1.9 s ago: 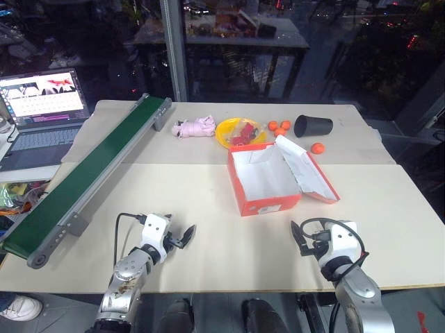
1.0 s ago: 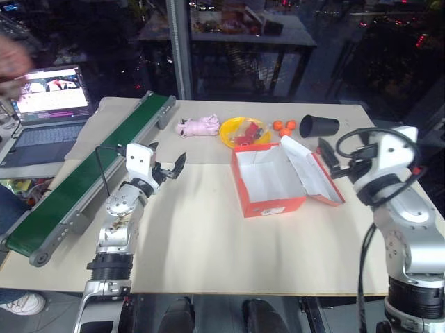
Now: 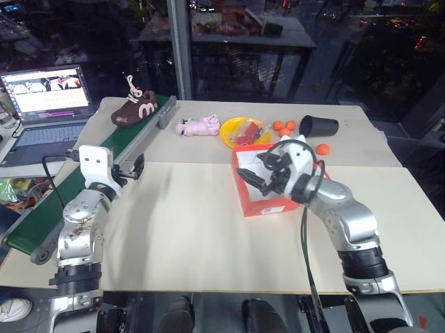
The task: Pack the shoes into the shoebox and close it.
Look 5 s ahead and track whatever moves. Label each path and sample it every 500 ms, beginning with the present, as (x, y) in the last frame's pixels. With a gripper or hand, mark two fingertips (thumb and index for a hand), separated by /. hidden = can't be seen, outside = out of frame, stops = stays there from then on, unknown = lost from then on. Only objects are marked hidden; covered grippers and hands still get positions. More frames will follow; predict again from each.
brown shoe with pink laces: (135, 110) (118, 126) (100, 145) (94, 157) (151, 141) (209, 125) (234, 116) (245, 111) (268, 108) (294, 107) (298, 142)
left gripper: (111, 148)/(143, 153) (77, 139)/(110, 145) (61, 138)/(89, 155) (70, 154)/(94, 170) (130, 140)/(149, 152) (190, 126)/(205, 133) (216, 120)/(231, 126) (227, 115)/(241, 122) (210, 115)/(227, 122) (186, 116)/(208, 123) (177, 127)/(200, 136)
right gripper: (236, 169)/(257, 155) (211, 176)/(230, 159) (203, 182)/(220, 161) (210, 177)/(227, 157) (221, 151)/(235, 139) (231, 126)/(243, 120) (251, 108)/(261, 105) (260, 106)/(271, 102) (279, 104)/(290, 98) (300, 102)/(312, 95) (297, 132)/(308, 123)

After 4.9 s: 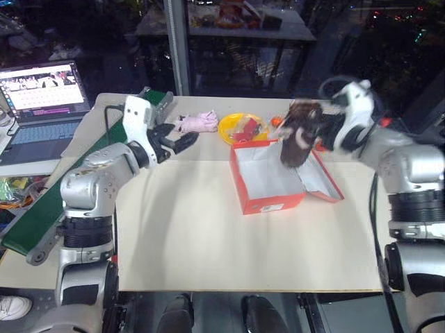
brown shoe with pink laces: (300, 133) (289, 176) (282, 175) (272, 174) (273, 174) stops
brown shoe with pink laces: hidden hidden hidden hidden hidden hidden (122, 76) (133, 101) (125, 118) (105, 137) (81, 160)
left gripper: (175, 125)/(198, 133) (183, 137)/(207, 146) (180, 137)/(204, 146) (176, 135)/(200, 146) (151, 149)/(177, 157) (125, 163)/(154, 169) (115, 170)/(144, 175) (117, 168)/(146, 173) (74, 164)/(104, 170) (57, 163)/(86, 168) (56, 172)/(81, 181)
right gripper: (300, 123)/(311, 114) (285, 169)/(293, 157) (277, 161)/(285, 149) (263, 154)/(275, 135) (243, 165)/(258, 148) (223, 177)/(241, 161) (207, 183)/(226, 168) (207, 181)/(225, 167) (204, 188)/(220, 171) (206, 190)/(222, 171) (211, 188)/(227, 170)
human hand on the left: outside outside outside outside outside outside (115, 58)/(124, 58) outside (15, 139)/(35, 142) (8, 151)/(27, 147) (6, 154)/(23, 150)

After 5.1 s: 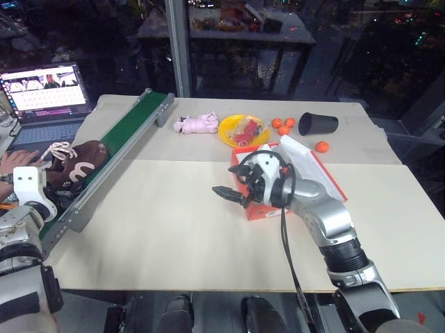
brown shoe with pink laces: (276, 174) (278, 175) (282, 176) (277, 173) (277, 173) (277, 173) (276, 177) (260, 182) (262, 182) (271, 181) (273, 180)
brown shoe with pink laces: (76, 164) (140, 130) (209, 98) (247, 105) (254, 103) (270, 153) (275, 186) (257, 189) (248, 192) (258, 192) (260, 192)
red shoebox with hinged lid: (285, 178) (287, 178) (289, 179) (286, 177) (286, 177) (286, 177) (282, 182) (266, 186) (268, 185) (278, 185) (280, 185)
left gripper: (56, 175)/(81, 184) (119, 142)/(139, 152) (183, 118)/(202, 126) (218, 126)/(234, 135) (204, 127)/(229, 137) (181, 141)/(204, 150) (170, 151)/(194, 159) (168, 154)/(192, 162) (168, 154)/(192, 163) (177, 155)/(199, 168) (200, 160)/(215, 181)
right gripper: (212, 188)/(228, 169) (218, 153)/(235, 145) (242, 96)/(257, 99) (261, 90)/(274, 91) (265, 93)/(278, 92) (275, 147)/(285, 138) (274, 176)/(283, 164) (245, 175)/(255, 164) (231, 177)/(243, 166) (240, 149)/(260, 139) (282, 166)/(302, 157)
human hand on the left: (6, 154)/(23, 151) (7, 149)/(26, 147) (10, 144)/(31, 142) (1, 144)/(19, 137) (8, 125)/(17, 117) (12, 128)/(26, 121) (10, 135)/(28, 132) (0, 151)/(12, 155) (0, 165)/(10, 162) (1, 154)/(19, 151) (1, 152)/(21, 149)

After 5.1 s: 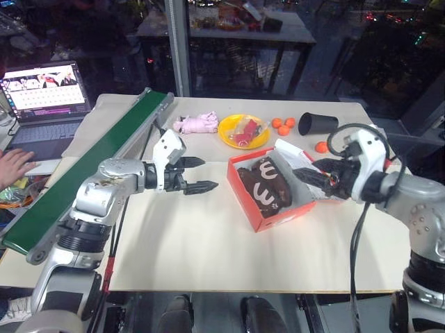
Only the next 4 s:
red shoebox with hinged lid: (280, 185) (282, 185) (282, 185) (289, 171) (270, 185) (272, 185) stops
left gripper: (205, 162)/(218, 185) (208, 159)/(218, 184) (204, 142)/(215, 169) (204, 136)/(216, 164) (206, 138)/(217, 165) (206, 148)/(219, 173) (208, 159)/(221, 185) (197, 161)/(212, 182) (180, 182)/(199, 200)
right gripper: (293, 171)/(312, 163) (333, 218)/(348, 217) (320, 212)/(332, 203) (323, 187)/(337, 178) (305, 171)/(322, 174) (253, 188)/(268, 179) (270, 166)/(291, 159) (333, 189)/(363, 184) (307, 208)/(334, 202)

